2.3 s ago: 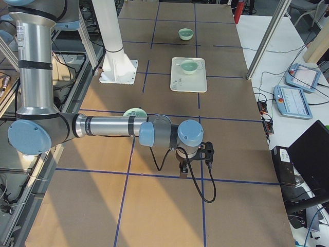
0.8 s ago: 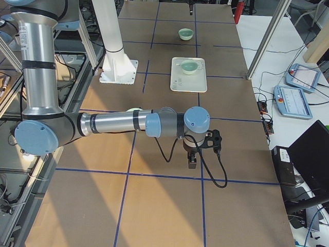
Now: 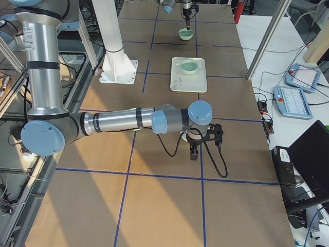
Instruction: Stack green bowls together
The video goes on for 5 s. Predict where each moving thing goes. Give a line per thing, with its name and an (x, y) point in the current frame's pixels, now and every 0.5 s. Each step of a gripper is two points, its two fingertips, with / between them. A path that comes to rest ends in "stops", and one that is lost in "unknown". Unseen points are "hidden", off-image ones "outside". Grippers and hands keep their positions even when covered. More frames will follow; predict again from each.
green bowl: (186, 34) (186, 33) (185, 33) (185, 32) (187, 30) (191, 32) (194, 34) (193, 40) (191, 50) (190, 57) (190, 60)
green bowl: (191, 133) (191, 133) (191, 133) (191, 133) (191, 133) (191, 133) (191, 133) (192, 133) (194, 127) (195, 125) hidden
robot's left gripper: (187, 26)/(188, 30) (185, 30)/(185, 33) (185, 32)/(185, 33) (183, 28)/(183, 28) (186, 27)/(186, 27) (190, 28)/(190, 28) (190, 33)/(190, 33) (188, 40)/(188, 40) (187, 47)/(187, 47) (185, 58)/(185, 58) (186, 59)/(186, 60)
robot's right gripper: (193, 139)/(193, 157) (195, 132)/(193, 149) (194, 130)/(193, 146) (193, 131)/(192, 146) (192, 137)/(192, 152) (193, 137)/(192, 151) (192, 135)/(192, 148) (192, 138)/(192, 142) (193, 136)/(193, 137) (200, 128)/(200, 129) (202, 125)/(202, 126)

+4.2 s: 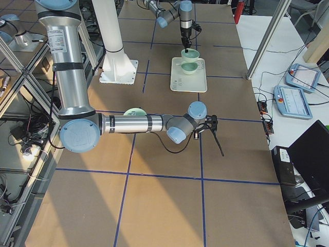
green bowl: (190, 55) (190, 58) (190, 62) (189, 65) stops
green bowl: (195, 125) hidden hidden hidden hidden (203, 68) (199, 67) (194, 65) (190, 63) stops
robot's left gripper: (186, 53)/(186, 53) (185, 59)/(186, 60) (186, 59)/(186, 59) (186, 56)/(189, 59) (191, 46)/(195, 50) (196, 33)/(198, 38) (200, 23)/(201, 28) (201, 17)/(202, 22) stops
robot's right gripper: (197, 132)/(197, 133) (201, 126)/(201, 127) (202, 125)/(202, 125) (203, 122)/(203, 123) (208, 101)/(208, 102) (205, 80)/(205, 80) (199, 70)/(199, 71) (191, 69)/(191, 69) (189, 67)/(189, 68) stops

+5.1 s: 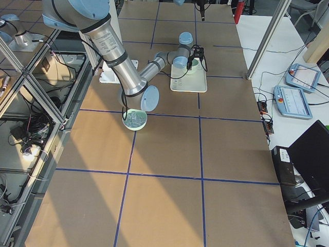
robot's left gripper: (202, 15)/(202, 21) (202, 15)/(203, 20) (203, 7)/(202, 13) outside/(198, 3) outside outside outside/(187, 0) stops
robot's right gripper: (191, 65)/(190, 70) (194, 60)/(193, 70) (199, 65)/(198, 77) (200, 91)/(202, 103) (196, 123)/(201, 137) (190, 143)/(194, 161) (189, 150)/(192, 168) (184, 155)/(186, 173) (182, 158)/(184, 176) stops

